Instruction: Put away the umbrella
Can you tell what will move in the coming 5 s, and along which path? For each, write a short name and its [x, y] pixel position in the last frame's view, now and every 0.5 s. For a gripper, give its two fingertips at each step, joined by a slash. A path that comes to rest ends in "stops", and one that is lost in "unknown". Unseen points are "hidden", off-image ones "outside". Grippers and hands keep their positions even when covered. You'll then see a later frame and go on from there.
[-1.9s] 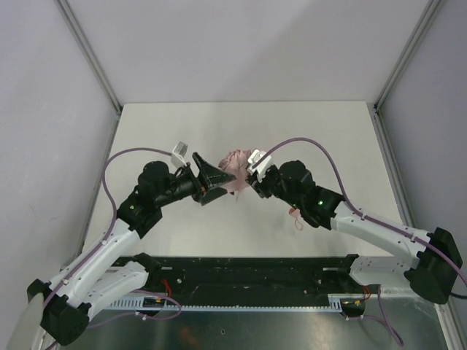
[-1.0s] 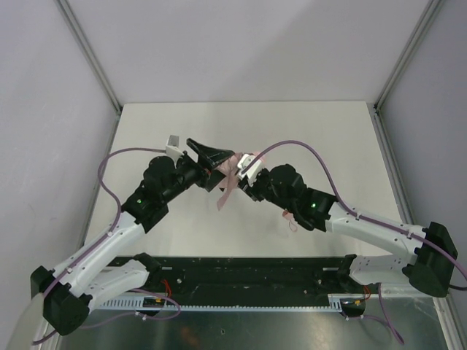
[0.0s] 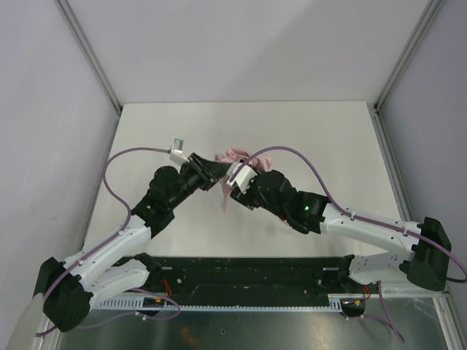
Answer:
pink folding umbrella: [247, 174] [235, 166] [225, 159] [216, 152] [209, 149] [203, 145] [198, 136] [199, 135] [203, 133] [212, 135] [222, 140]
robot's left gripper: [230, 167]/[232, 164] [220, 158]/[223, 157] [212, 153]/[216, 153] [203, 148]/[208, 149] [200, 147]/[206, 148] [191, 144]/[197, 144] [185, 137]/[190, 135] [184, 135]/[188, 134] [185, 131]/[187, 128] [188, 130]/[187, 127] [198, 141]/[196, 137]
robot's right gripper: [238, 192]/[246, 178] [233, 201]/[251, 182] [220, 187]/[242, 177] [225, 158]/[238, 158] [210, 153]/[221, 154] [218, 153]/[218, 153] [218, 152]/[219, 156] [214, 168]/[219, 166] [205, 162]/[205, 162] [207, 165]/[207, 165] [212, 170]/[213, 170]

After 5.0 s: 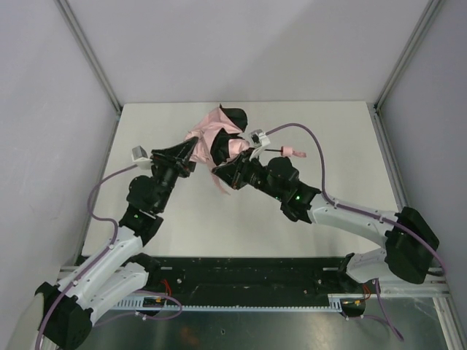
pink folding umbrella: [223, 140] [228, 146] [231, 152] [234, 169] [235, 178] [236, 178] [235, 173] [234, 172] [232, 171] [219, 174] [215, 172]
robot's left gripper: [199, 142]/[197, 138] [205, 144]/[203, 140] [208, 147]/[207, 143] [214, 159]/[214, 157] [220, 167]/[220, 169] [222, 167]/[222, 169] [223, 160]/[224, 162] stops
robot's right gripper: [213, 170]/[214, 169] [223, 187]/[236, 180] [250, 191]/[266, 170] [230, 169]/[242, 148] [247, 178]/[251, 163] [249, 172]/[253, 162] [228, 165]/[248, 158] [238, 181]/[258, 170] [236, 192]/[242, 180] [223, 193]/[226, 181] [215, 195]/[217, 181]

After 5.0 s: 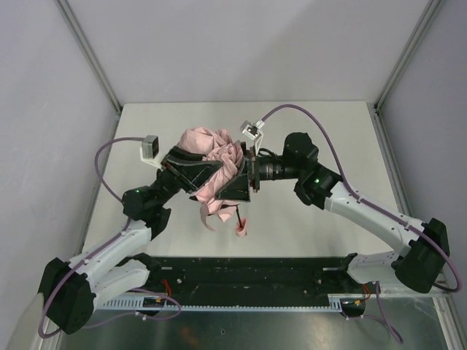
pink folding umbrella: [215, 172] [222, 175] [244, 167] [302, 123] [276, 145] [254, 186] [243, 199] [239, 202] [241, 204] stops
robot's left gripper: [223, 157]/[222, 161] [222, 156]/[220, 159] [219, 156]/[220, 165] [193, 166]/[207, 166] [179, 175]/[194, 173] [176, 186]/[192, 178] [189, 208]/[201, 192] [207, 217]/[213, 198] [214, 212]/[221, 195] [217, 208]/[224, 191] [220, 206]/[228, 190]
robot's right gripper: [215, 195]/[216, 181] [214, 187]/[214, 183] [238, 174]/[240, 171] [300, 128]/[308, 125] [261, 152]/[265, 147] [240, 207]/[244, 201] [227, 211]/[231, 206] [225, 215]/[228, 211] stops

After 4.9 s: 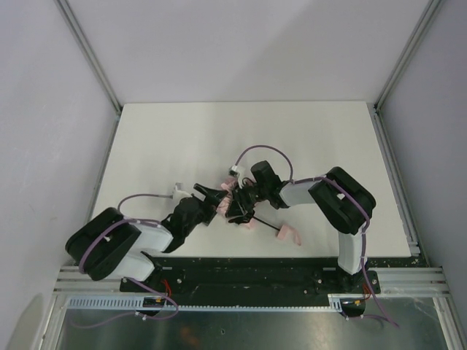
pink folding umbrella: [243, 204] [245, 204] [251, 205] [258, 206] [261, 207] [251, 209] [242, 210] [246, 211] stops
robot's left gripper: [219, 207]/[227, 191] [225, 198]/[227, 195] [232, 204]/[235, 200] [234, 204]/[237, 200] [232, 205]/[235, 201] [226, 205]/[231, 197] [214, 212]/[226, 195] [227, 217]/[237, 201] [233, 212]/[238, 204] stops
robot's right gripper: [227, 217]/[230, 213] [229, 215]/[232, 211] [234, 221]/[246, 213] [236, 225]/[250, 206] [239, 218]/[247, 207] [237, 212]/[241, 208] [230, 218]/[233, 216] [229, 216]/[230, 217] [233, 213]/[234, 215] [240, 211]/[252, 209] [226, 214]/[241, 196]

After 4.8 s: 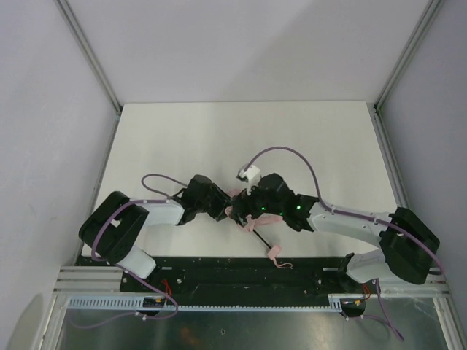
pink folding umbrella: [249, 212] [249, 212] [249, 212] [250, 214] [252, 215] [252, 216] [252, 216] [252, 216] [252, 216] [255, 217] [249, 201]
robot's left gripper: [233, 212]/[238, 205] [233, 213]/[239, 205] [222, 214]/[235, 197] [223, 212]/[235, 196] [235, 211]/[243, 200] [237, 210]/[242, 202] [233, 212]/[239, 204] [231, 213]/[237, 204] [228, 216]/[239, 197] [238, 209]/[241, 204] [231, 195]/[233, 191]
robot's right gripper: [230, 214]/[246, 199] [235, 219]/[244, 206] [235, 215]/[239, 211] [237, 217]/[239, 215] [238, 215]/[240, 214] [237, 216]/[247, 212] [230, 222]/[245, 206] [234, 217]/[241, 210] [235, 218]/[242, 211] [238, 221]/[244, 214] [244, 198]/[260, 189]

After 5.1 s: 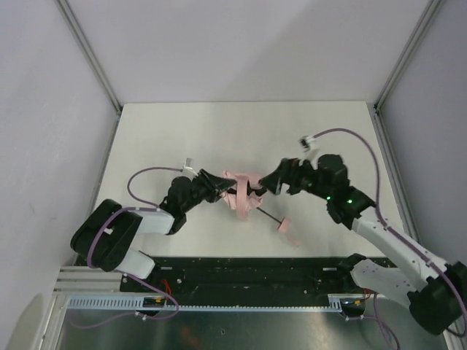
pink folding umbrella: [246, 195] [252, 158] [252, 139] [252, 134] [253, 132] [257, 134] [260, 137] [260, 136] [265, 138] [263, 155] [260, 172]
robot's left gripper: [233, 184]/[234, 180] [239, 145]/[239, 144] [238, 126]/[236, 125] [237, 121]/[236, 120] [240, 117]/[238, 117] [243, 120]/[242, 120] [248, 124]/[246, 124] [247, 121]/[246, 121] [252, 125]/[250, 125] [264, 149]/[262, 147] [243, 169]/[242, 166]
robot's right gripper: [259, 181]/[277, 178] [288, 162]/[294, 175] [254, 162]/[251, 178] [246, 162]/[241, 178] [248, 166]/[244, 182] [243, 165]/[238, 182] [242, 163]/[237, 182] [251, 165]/[248, 184] [245, 167]/[242, 178] [254, 154]/[254, 154] [263, 151]/[263, 151]

